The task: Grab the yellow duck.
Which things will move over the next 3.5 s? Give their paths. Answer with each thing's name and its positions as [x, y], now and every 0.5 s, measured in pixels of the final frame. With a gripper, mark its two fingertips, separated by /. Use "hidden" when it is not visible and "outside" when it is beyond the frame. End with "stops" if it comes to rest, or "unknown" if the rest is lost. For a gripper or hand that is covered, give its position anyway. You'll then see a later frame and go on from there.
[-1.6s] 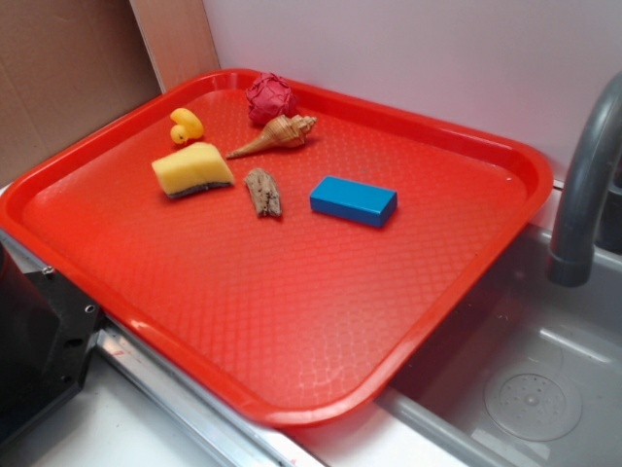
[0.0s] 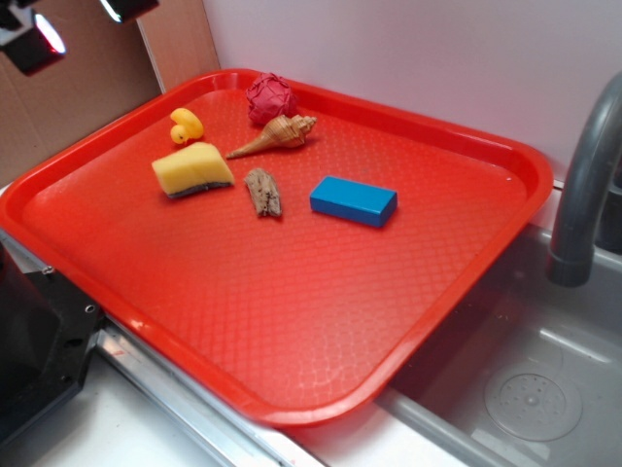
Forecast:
yellow rubber duck: [186, 126] [186, 126] [186, 126] [186, 126] [185, 124] [182, 119] [184, 77] [189, 43]
robot's right gripper: [67, 63]/[141, 20] [124, 94]/[187, 58] [146, 128]/[203, 99] [149, 138]/[204, 112] [165, 133]/[203, 118] [170, 131]/[197, 119] [171, 84]/[204, 72] [177, 46]/[216, 37]

